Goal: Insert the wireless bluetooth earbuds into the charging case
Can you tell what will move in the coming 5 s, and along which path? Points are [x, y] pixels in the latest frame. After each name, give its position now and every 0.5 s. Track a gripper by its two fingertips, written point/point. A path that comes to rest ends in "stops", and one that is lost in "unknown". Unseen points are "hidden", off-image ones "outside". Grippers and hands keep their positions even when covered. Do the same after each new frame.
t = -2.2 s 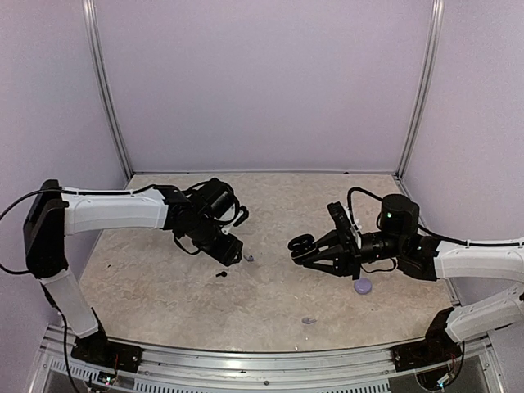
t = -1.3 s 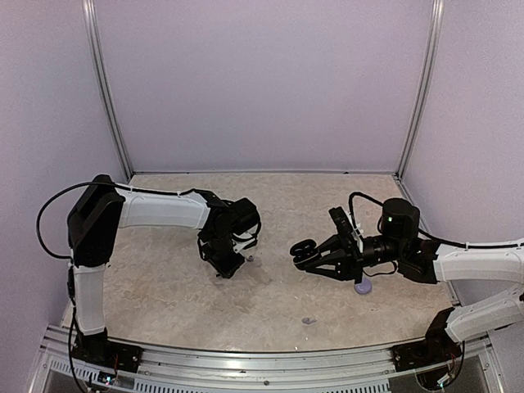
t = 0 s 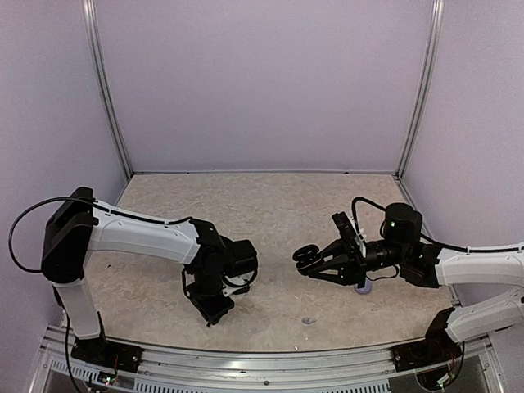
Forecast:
black earbud: [210, 323] [211, 324] [209, 324] [213, 319] [240, 262] hidden hidden hidden hidden hidden hidden
black charging case: [308, 258] [309, 259] [309, 260] [310, 258] [312, 246] [308, 243] [305, 244] hidden [299, 255] [300, 253] [299, 244]
robot's left gripper: [209, 316]/[215, 324] [213, 315]/[219, 323] [211, 319]/[216, 325] [217, 314]/[220, 317] [244, 238]/[248, 241] [282, 236]/[284, 242] [317, 252]/[318, 258] [319, 253]/[320, 259] [309, 242]/[310, 246] [309, 239]/[310, 245] [300, 218]/[303, 224]
robot's right gripper: [310, 272]/[308, 265] [310, 273]/[308, 265] [311, 274]/[309, 266] [312, 272]/[310, 264] [312, 259]/[311, 251] [308, 259]/[306, 250] [300, 268]/[298, 258] [299, 269]/[296, 259] [299, 271]/[296, 260] [299, 266]/[296, 256] [298, 259]/[296, 249]

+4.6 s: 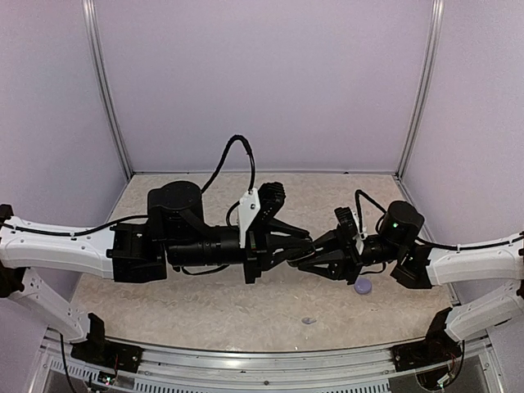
black charging case: [300, 252] [299, 242] [300, 242] [300, 242] [300, 242] [303, 242] [306, 241] [308, 240] [307, 233] [309, 229] [311, 227]
robot's left gripper: [307, 236]/[309, 242] [301, 217]/[304, 223] [305, 225]/[308, 231] [307, 228]/[310, 234] [308, 230]/[312, 235] [308, 229]/[312, 235] [309, 229]/[313, 234] [309, 228]/[313, 233] [311, 222]/[315, 227] [314, 220]/[318, 224] [317, 222]/[321, 226]
robot's right gripper: [299, 266]/[296, 256] [298, 257]/[296, 248] [297, 256]/[295, 247] [297, 255]/[295, 247] [297, 256]/[295, 248] [299, 257]/[298, 248] [304, 256]/[303, 247] [304, 253]/[303, 244] [303, 247]/[303, 238] [303, 243]/[304, 235] [305, 239]/[306, 231]

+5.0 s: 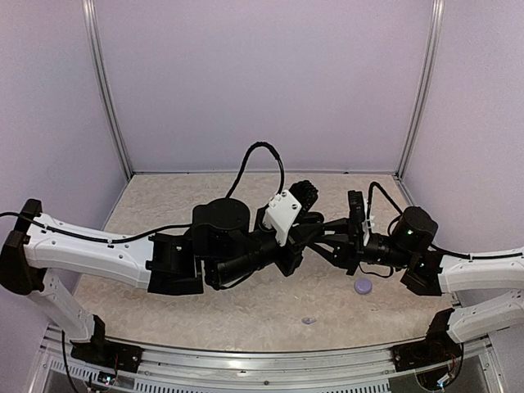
black charging case: [311, 227] [311, 228] hidden [309, 231] [305, 234] [304, 236] stops
robot's left gripper: [317, 223]/[322, 227] [317, 224]/[325, 234] [321, 219]/[336, 242] [280, 175]/[315, 212] [280, 198]/[306, 235] [286, 207]/[311, 239] [284, 208]/[309, 239] [287, 212]/[310, 244] [286, 212]/[309, 241] [280, 210]/[303, 237] [281, 212]/[300, 247]
robot's right gripper: [305, 239]/[306, 231] [305, 241]/[306, 233] [306, 238]/[307, 230] [305, 243]/[306, 234] [302, 251]/[302, 242] [301, 253]/[300, 244] stops

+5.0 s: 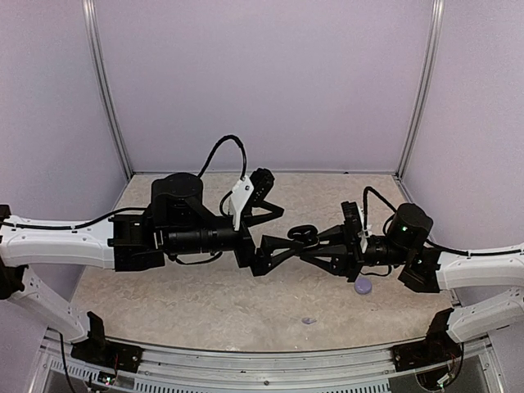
black charging case: [304, 238] [305, 243] [304, 253] [298, 243] [285, 209] [268, 205] [270, 208] [275, 212] stops
robot's left gripper: [282, 212]/[302, 246] [284, 227]/[294, 273] [298, 248]/[302, 297] [283, 235]/[297, 286] [219, 193]/[249, 213] [196, 193]/[228, 198] [187, 195]/[219, 198] [187, 194]/[218, 198] [193, 199]/[224, 205] [209, 203]/[239, 212] [210, 204]/[240, 213]
robot's right gripper: [301, 256]/[301, 246] [304, 261]/[302, 249] [304, 265]/[301, 253] [298, 254]/[296, 244] [282, 211]/[285, 207] [267, 209]/[271, 208] [266, 215]/[270, 214] [272, 214]/[285, 211] [310, 215]/[326, 210] [340, 261]/[361, 259] [346, 288]/[370, 284]

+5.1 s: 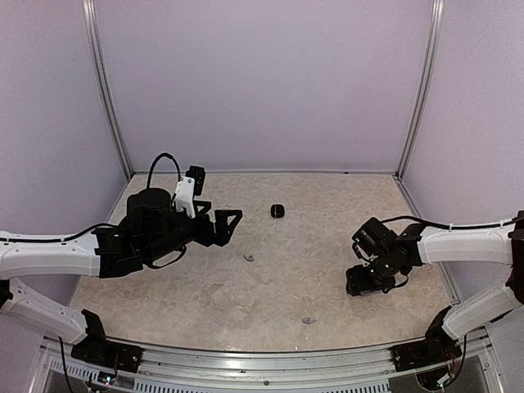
round purple charging case: hidden [343, 287] [322, 285] [322, 285] [322, 285] [322, 286] [321, 287] [304, 274] [296, 271] [290, 284] [286, 286]
robot's left gripper: [210, 204]/[240, 213] [210, 204]/[240, 212] [219, 209]/[247, 220] [280, 257]/[295, 285] [315, 268]/[321, 295] [322, 279]/[325, 300] [319, 284]/[320, 299] [305, 266]/[303, 280] [299, 266]/[292, 281] [297, 278]/[285, 293] [294, 282]/[280, 297]
robot's right gripper: [348, 289]/[371, 285] [340, 285]/[352, 283] [315, 283]/[330, 279] [330, 247]/[352, 242] [343, 237]/[365, 229] [347, 237]/[368, 227] [350, 240]/[367, 229] [336, 253]/[342, 236] [313, 272]/[311, 247] [290, 297]/[286, 271] [288, 297]/[285, 278]

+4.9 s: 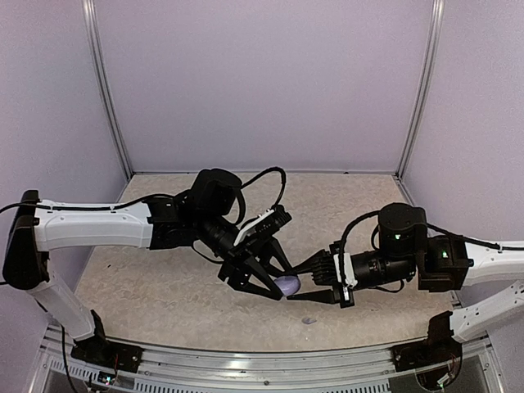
round purple charging case: [287, 286] [284, 287] [290, 262] [278, 276] [272, 279] [260, 285] [234, 309] [213, 338] [211, 343] hidden hidden
robot's left gripper: [294, 281]/[281, 296] [292, 261]/[274, 287] [247, 233]/[251, 281] [259, 246]/[265, 293] [270, 266]/[271, 299] [267, 262]/[270, 287] [260, 243]/[266, 259] [223, 224]/[240, 254] [204, 268]/[226, 288] [200, 328]/[221, 346] [198, 334]/[215, 346]
robot's right gripper: [288, 298]/[285, 276] [287, 291]/[286, 284] [296, 264]/[296, 258] [281, 280]/[280, 275] [276, 283]/[274, 278] [273, 280]/[269, 271] [273, 265]/[268, 257] [284, 249]/[284, 242] [287, 260]/[288, 252] [290, 260]/[292, 252] [291, 260]/[292, 252]

